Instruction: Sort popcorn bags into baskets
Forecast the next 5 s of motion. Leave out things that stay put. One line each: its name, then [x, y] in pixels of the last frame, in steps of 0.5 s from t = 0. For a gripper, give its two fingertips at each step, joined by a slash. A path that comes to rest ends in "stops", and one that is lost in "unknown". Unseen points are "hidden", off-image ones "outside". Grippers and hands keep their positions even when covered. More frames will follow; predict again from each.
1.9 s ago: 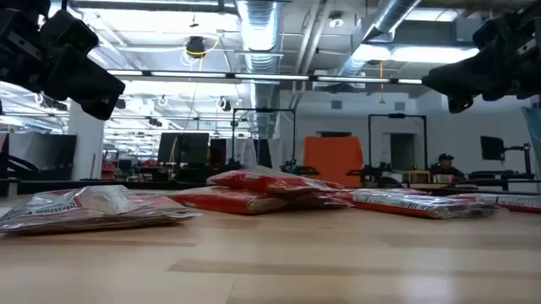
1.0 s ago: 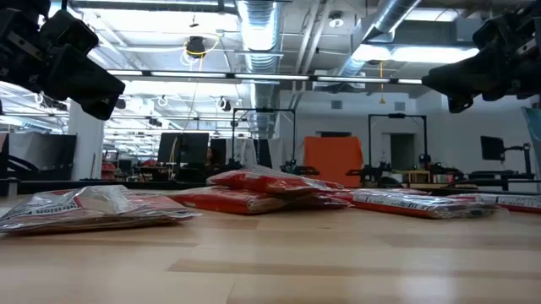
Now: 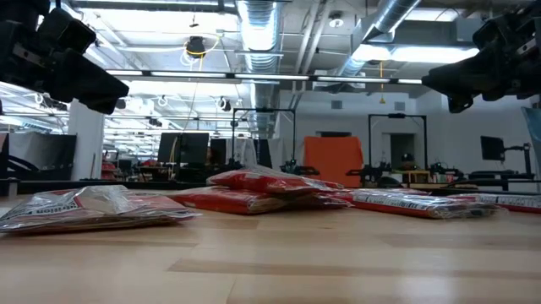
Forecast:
red popcorn bag: [502, 202] [502, 202] [502, 202] [502, 202] [502, 202] [502, 202] [500, 201] [496, 200] [467, 188] [425, 152] [423, 108]
robot's left gripper: [128, 90]/[128, 90] [141, 78]/[141, 78] [150, 72]/[150, 72] [150, 78]/[150, 78] [146, 87]/[147, 85] [145, 96]/[150, 81] [143, 107]/[149, 92] stops
robot's right gripper: [429, 74]/[421, 82] [428, 68]/[420, 76] [431, 40]/[423, 51] [420, 71]/[424, 78] [424, 111]/[438, 112] [462, 166]/[481, 163] [497, 200]/[514, 196] [499, 204]/[505, 203] [439, 174]/[439, 174] [399, 136]/[399, 136] [374, 63]/[374, 63]

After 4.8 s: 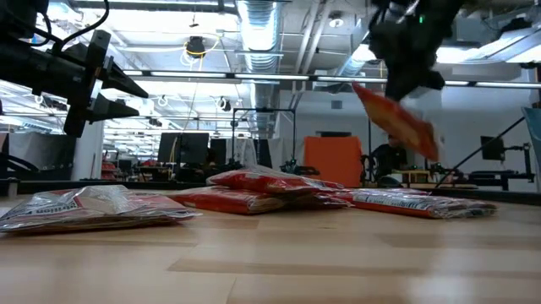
red popcorn bag: [398, 122] [460, 85] [521, 48] hidden hidden hidden hidden hidden hidden hidden hidden
red popcorn bag: [416, 203] [416, 203] [416, 203] [416, 203] [416, 203] [416, 203] [416, 203] [416, 203] [415, 203] [394, 200] [374, 197]
robot's right gripper: [380, 102]/[380, 102] [436, 9]/[436, 9] outside outside outside outside outside [390, 88]/[404, 92] [402, 173]/[429, 171] [383, 211]/[411, 216] [374, 197]/[376, 197]

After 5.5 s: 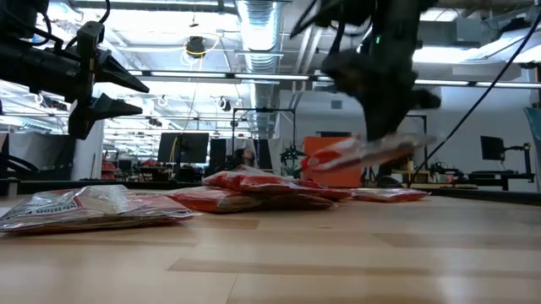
red popcorn bag: [367, 153] [454, 79] [520, 47] hidden hidden hidden hidden hidden hidden hidden hidden
red popcorn bag: [385, 195] [385, 195] [385, 195] [385, 195] [385, 195] [385, 195] [385, 195] [385, 195] [385, 195] [385, 195] [380, 185]
robot's right gripper: [373, 147]/[374, 147] [480, 56]/[481, 57] outside outside outside outside outside [406, 71]/[429, 75] [357, 159]/[374, 150] [379, 205]/[389, 185] [386, 203]/[387, 201]

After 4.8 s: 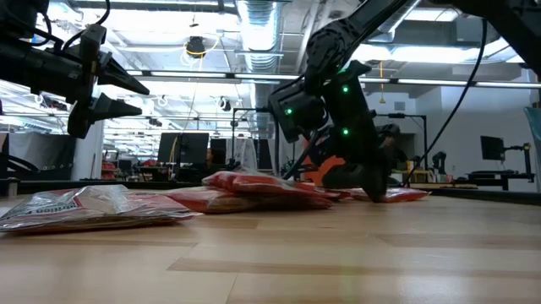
red popcorn bag: [385, 195] [372, 171] [359, 147] [395, 112] [442, 74] [491, 41] [526, 36] hidden hidden hidden hidden
robot's right gripper: [383, 204]/[387, 198] [367, 174]/[367, 174] [367, 105]/[367, 105] [383, 63]/[383, 63] [424, 10]/[424, 10] outside outside outside outside outside outside

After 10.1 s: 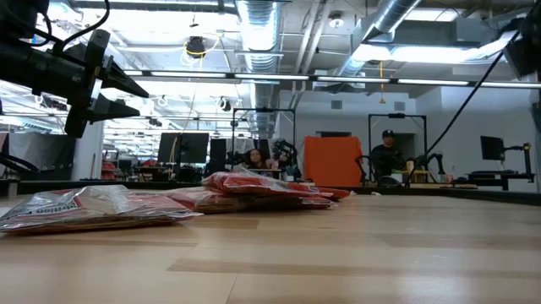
blue plastic basket: [539, 142] hidden hidden hidden hidden hidden hidden [534, 148] [529, 156] stops

